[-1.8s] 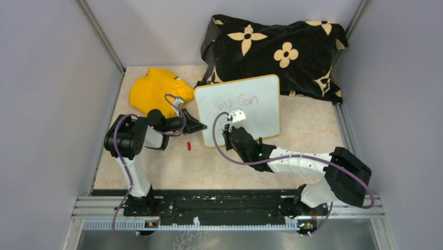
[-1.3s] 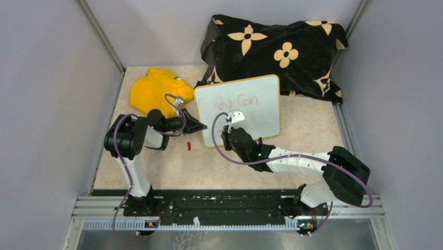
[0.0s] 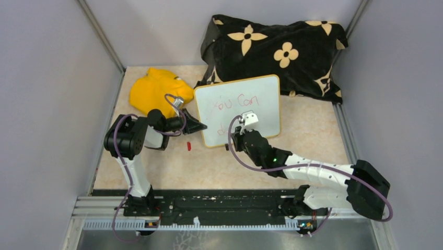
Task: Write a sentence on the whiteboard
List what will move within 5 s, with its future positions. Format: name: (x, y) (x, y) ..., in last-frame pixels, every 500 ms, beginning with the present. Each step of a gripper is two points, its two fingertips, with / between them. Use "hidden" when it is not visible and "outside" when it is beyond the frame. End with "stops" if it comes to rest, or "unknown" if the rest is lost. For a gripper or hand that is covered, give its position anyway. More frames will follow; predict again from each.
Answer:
red-ink marker pen: (235, 135) (234, 134) (232, 135) (232, 134) (233, 134) (235, 135) (235, 131) (234, 130) (233, 132) (240, 129) (260, 118)
robot's right gripper: (232, 133)/(234, 133) (231, 134)/(233, 134) (230, 132)/(232, 132) (230, 133)/(232, 132) (231, 133)/(232, 133) (234, 134)/(236, 133) (235, 132)/(237, 131) (232, 129)/(234, 129) (231, 131)/(232, 131) (235, 132)/(237, 132) (259, 115)/(261, 115)

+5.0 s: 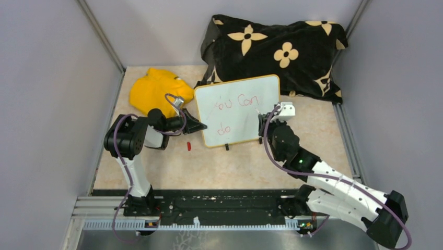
red-ink marker pen: (261, 117) (253, 124) (246, 126) (244, 125) (245, 126) (246, 129) (247, 132) (250, 131) (247, 132) stops
robot's right gripper: (261, 114)/(263, 114) (250, 123)/(252, 123) (243, 125)/(245, 125) (242, 124)/(243, 124) (242, 124)/(244, 124) (244, 130)/(246, 130) stops

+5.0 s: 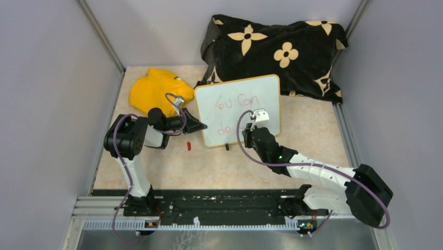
robot's right gripper: (244, 131)/(246, 131) (247, 130)/(249, 130) (246, 124)/(248, 124) (246, 121)/(248, 121) (246, 123)/(248, 123) (248, 129)/(250, 128) (249, 133)/(251, 133) (248, 131)/(250, 130) (249, 128)/(251, 128) stops

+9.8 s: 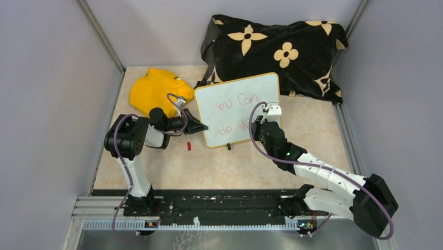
robot's right gripper: (252, 123)/(254, 123) (253, 123)/(255, 123) (253, 123)/(255, 123) (255, 122)/(257, 122) (261, 122)/(263, 122) (262, 120)/(264, 120) (261, 121)/(263, 121) (258, 121)/(260, 121) (257, 123)/(259, 123) (261, 124)/(263, 124) (263, 125)/(264, 125)

